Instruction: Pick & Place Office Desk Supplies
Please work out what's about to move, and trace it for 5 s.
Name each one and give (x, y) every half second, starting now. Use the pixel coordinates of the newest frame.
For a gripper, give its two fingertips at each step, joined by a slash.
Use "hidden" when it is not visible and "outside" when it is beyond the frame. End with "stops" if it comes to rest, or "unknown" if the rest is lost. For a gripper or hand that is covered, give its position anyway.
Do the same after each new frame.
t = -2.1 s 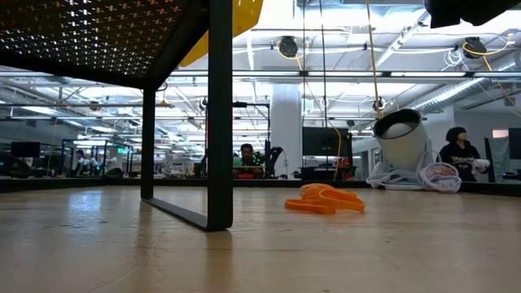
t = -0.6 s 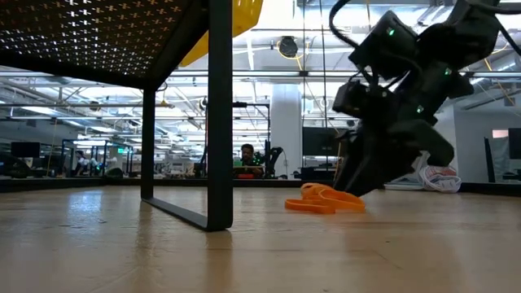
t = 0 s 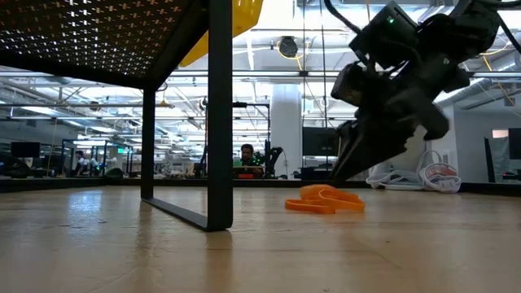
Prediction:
orange rubber band: (329, 194) (329, 194) (330, 193) (337, 189) (327, 158) (310, 93) (297, 29) hidden hidden hidden hidden
orange rubber band: (340, 200) (340, 200) (348, 200) (367, 205) stops
orange rubber band: (326, 192) (326, 192) (326, 192) (328, 191) (333, 188) (343, 186) (348, 192) stops
orange rubber band: (330, 197) (330, 197) (330, 197) (330, 196) (335, 194) (343, 194) (345, 197) stops
orange rubber band: (317, 190) (317, 190) (317, 190) (318, 191) (319, 183) (320, 177) (318, 188) (317, 193) stops
robot's left gripper: (176, 9)/outside (176, 10)/outside (176, 10)/outside (176, 9)/outside (176, 9)/outside (176, 9)/outside (192, 0)/outside outside outside outside outside
robot's right gripper: (339, 175)/(336, 175) (351, 168)/(343, 170) (359, 201)/(348, 198) (356, 199)/(355, 199) (341, 151)/(341, 151) (315, 78)/(315, 79) outside outside outside outside outside

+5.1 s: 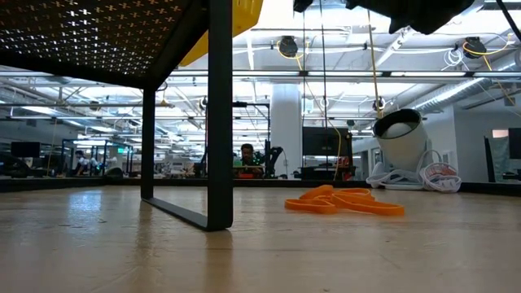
robot's left gripper: outside outside outside outside outside outside outside (242, 16)/(254, 5) (263, 3)/outside (259, 7)/outside outside

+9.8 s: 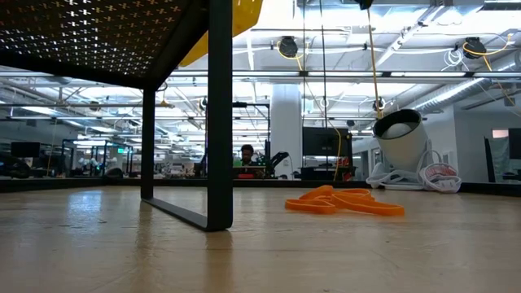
orange rubber band: (350, 194) (350, 194) (350, 194) (351, 194) (353, 195) (319, 103) (304, 37) (288, 14) (280, 10) (278, 6) (280, 3)
orange rubber band: (346, 198) (346, 198) (346, 198) (346, 198) (346, 198) (326, 152) (325, 184) (326, 195) stops
orange rubber band: (317, 193) (317, 193) (317, 193) (317, 193) (318, 193) (307, 196) stops
robot's left gripper: outside outside (189, 28)/outside (193, 38)/(184, 11) (193, 38)/(184, 11) (194, 33)/(185, 6) outside (225, 7)/outside (274, 2)/outside (283, 3)/outside outside
robot's right gripper: outside (325, 34)/(320, 51) (349, 167)/(352, 174) (352, 187)/(357, 194) (356, 193)/(356, 193) (314, 104)/(314, 104) (301, 32)/(301, 32) outside outside outside outside

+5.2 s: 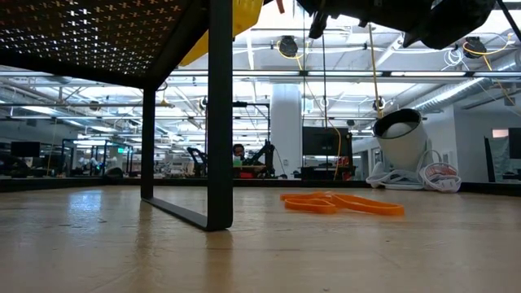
yellow plastic bin: (213, 21) (213, 21) (213, 21) (213, 21) (213, 21) (213, 21) (206, 21) (196, 21) (189, 21) stops
robot's right gripper: outside outside outside outside outside/(298, 3) (274, 36)/(269, 52) (261, 16)/(254, 39) (243, 13)/(233, 40) (299, 113)/(298, 118) (328, 182)/(330, 177) (339, 200)/(341, 196)

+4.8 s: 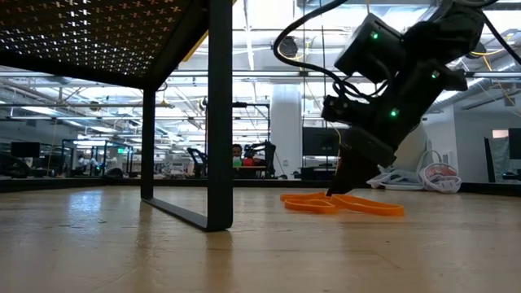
orange rubber band: (326, 195) (326, 194) (300, 140) (289, 89) (278, 39) (269, 10) (267, 11) (265, 11) hidden hidden hidden
robot's left gripper: outside outside outside (249, 9)/outside (271, 20)/outside (281, 23)/outside (288, 23)/(291, 9) (290, 17)/(290, 16) outside outside outside
robot's right gripper: (336, 198)/(340, 193) (340, 200)/(341, 200) (304, 128)/(304, 128) (278, 23)/(278, 23) outside outside outside outside outside outside/(331, 14) outside/(335, 14)

